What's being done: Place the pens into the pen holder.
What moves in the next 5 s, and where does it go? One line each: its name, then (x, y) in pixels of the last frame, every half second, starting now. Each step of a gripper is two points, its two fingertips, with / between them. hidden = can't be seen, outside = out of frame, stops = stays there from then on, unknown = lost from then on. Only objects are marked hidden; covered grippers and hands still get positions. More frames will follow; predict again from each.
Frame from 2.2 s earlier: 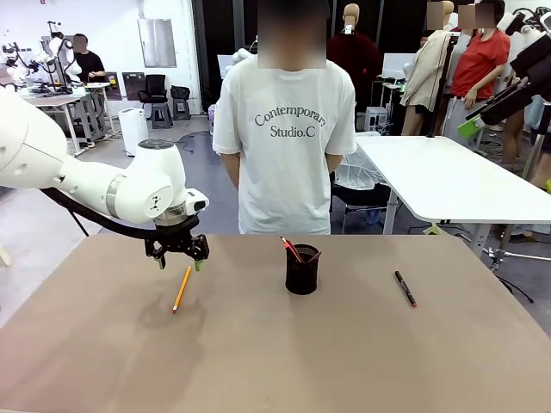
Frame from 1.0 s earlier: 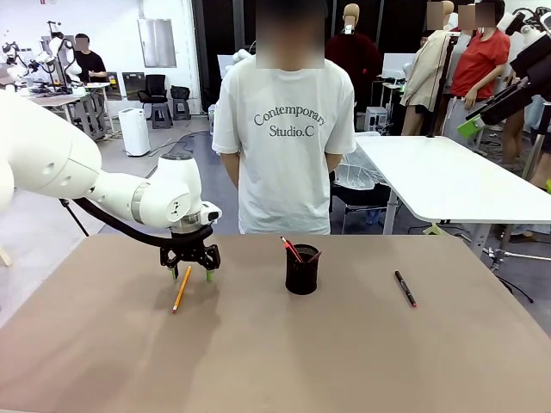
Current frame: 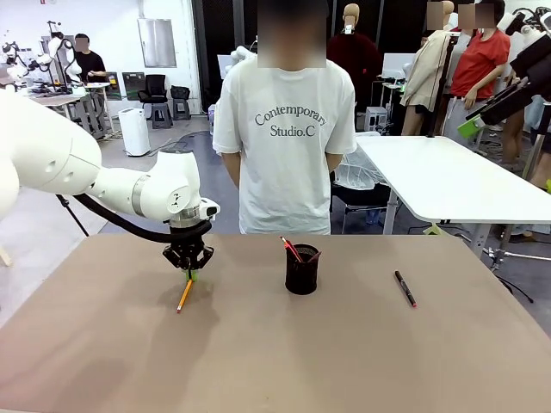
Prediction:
yellow pencil: (186, 290) (186, 290) (184, 274) (188, 253) (200, 223) (209, 203) (212, 200) (226, 185) (262, 175) (296, 192) (303, 199)
robot's left gripper: (194, 280)/(190, 280) (193, 281)/(191, 280) (192, 268)/(189, 268) (201, 236)/(200, 237) (205, 210)/(205, 211) (213, 186)/(213, 186) (209, 188)/(209, 188) (224, 168)/(224, 168) (264, 153)/(263, 153) (300, 180)/(299, 179) (304, 186)/(303, 185)

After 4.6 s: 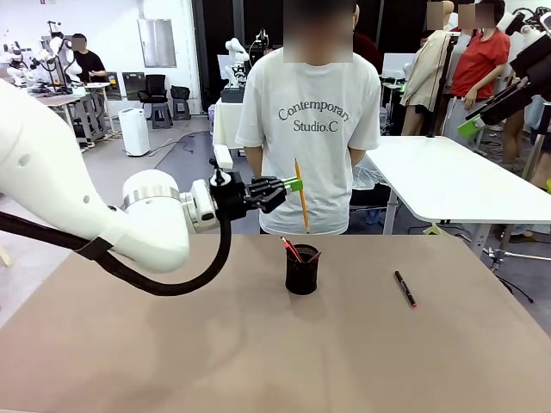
yellow pencil: (302, 195) (303, 200) (308, 211) (309, 223) (307, 234) (309, 242) (311, 249) (312, 254) stops
robot's left gripper: (302, 186)/(301, 184) (304, 187)/(303, 185) (309, 199)/(308, 197) (307, 200)/(306, 198) (309, 218)/(308, 216) (312, 232)/(309, 226) (304, 223)/(294, 208) (279, 215)/(268, 195) (244, 227)/(239, 201) (197, 211)/(192, 189) (181, 203)/(182, 184)

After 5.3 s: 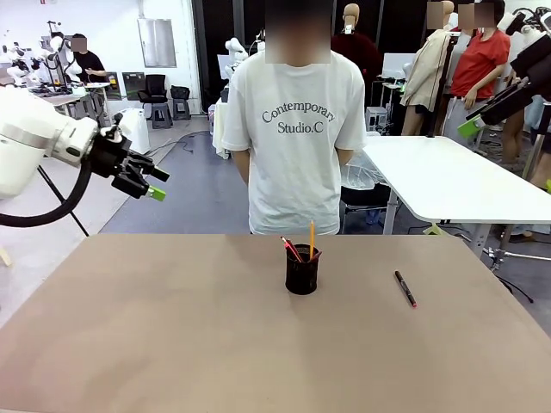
robot's right gripper: (468, 125)/(460, 133) (468, 125)/(460, 133) (468, 125)/(460, 133) (468, 125)/(460, 133) (468, 125)/(460, 133) (468, 126)/(459, 134) (449, 163)/(435, 178) (457, 196)/(436, 218) (460, 246)/(424, 258) (460, 251)/(423, 262) (442, 274)/(403, 277)

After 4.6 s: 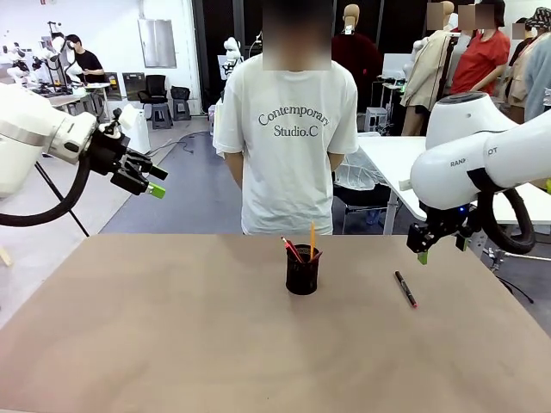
black pen with red ends: (405, 289) (405, 289) (405, 289) (405, 289) (405, 289) (405, 289) (403, 289) (385, 267) (374, 218) (375, 187) (375, 178)
robot's right gripper: (460, 251)/(423, 262) (435, 277)/(397, 279) (419, 285)/(383, 283) (417, 290)/(381, 286) (416, 288)/(382, 283) (405, 282)/(388, 281) (399, 281)/(394, 281) (383, 268)/(379, 267) (362, 215)/(360, 213) (371, 163)/(369, 162) (372, 163)/(370, 162)

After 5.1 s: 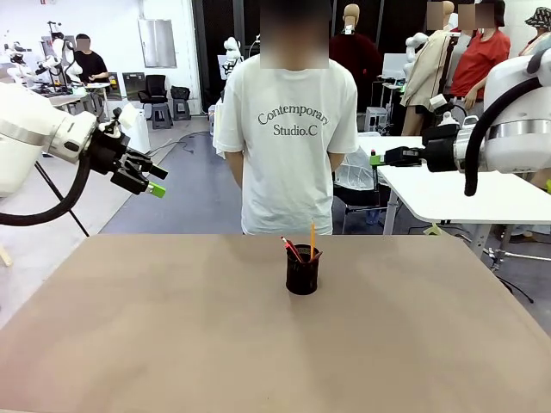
black pen with red ends: (375, 179) (353, 160) (328, 173) (322, 194) (316, 215) (311, 228) (308, 237) (306, 247) (308, 257) (308, 263) (308, 265)
robot's right gripper: (372, 164)/(370, 163) (352, 143)/(350, 142) (327, 158)/(327, 159) (318, 192)/(318, 195) (317, 193)/(317, 196) (301, 221)/(301, 223) (299, 225)/(299, 228) (301, 230)/(301, 233) (300, 236)/(299, 239) (302, 233)/(300, 246) (307, 227)/(305, 249)

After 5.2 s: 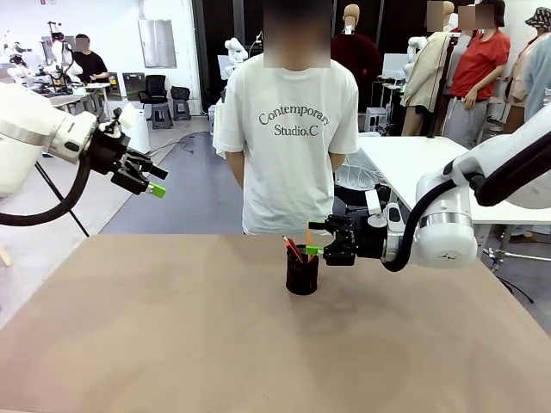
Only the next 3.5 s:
robot's right gripper: (307, 227)/(305, 249) (308, 226)/(309, 245) (318, 214)/(325, 232) (334, 198)/(346, 215) (359, 187)/(371, 203) (392, 180)/(400, 194) (409, 174)/(415, 187) (409, 174)/(415, 187)

